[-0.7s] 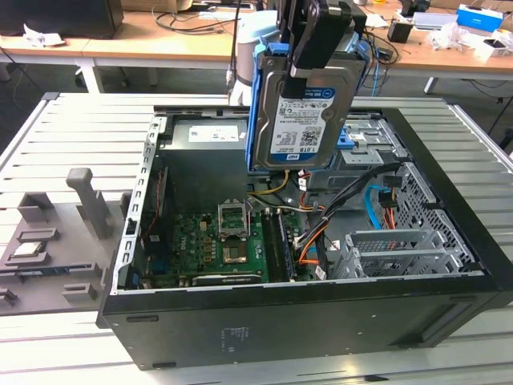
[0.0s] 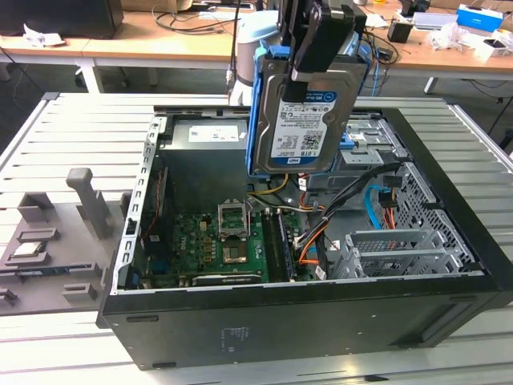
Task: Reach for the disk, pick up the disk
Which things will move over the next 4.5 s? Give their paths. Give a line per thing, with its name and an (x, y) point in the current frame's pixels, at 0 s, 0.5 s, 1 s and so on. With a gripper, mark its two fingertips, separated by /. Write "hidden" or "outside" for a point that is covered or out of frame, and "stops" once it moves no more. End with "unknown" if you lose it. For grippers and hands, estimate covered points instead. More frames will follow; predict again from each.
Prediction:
hard disk in blue caddy: (303, 115) (304, 118) (305, 121) (307, 123) (308, 127) (311, 134) (313, 141) (315, 147) (317, 153) (320, 160)
gripper: (287, 89)/(292, 103) (287, 91)/(293, 106) (288, 94)/(294, 109) (289, 96)/(294, 111) (290, 100)/(295, 115) (292, 109)/(298, 126) (294, 115)/(300, 132) (295, 120)/(301, 138) (296, 125)/(303, 143) (298, 130)/(304, 149)

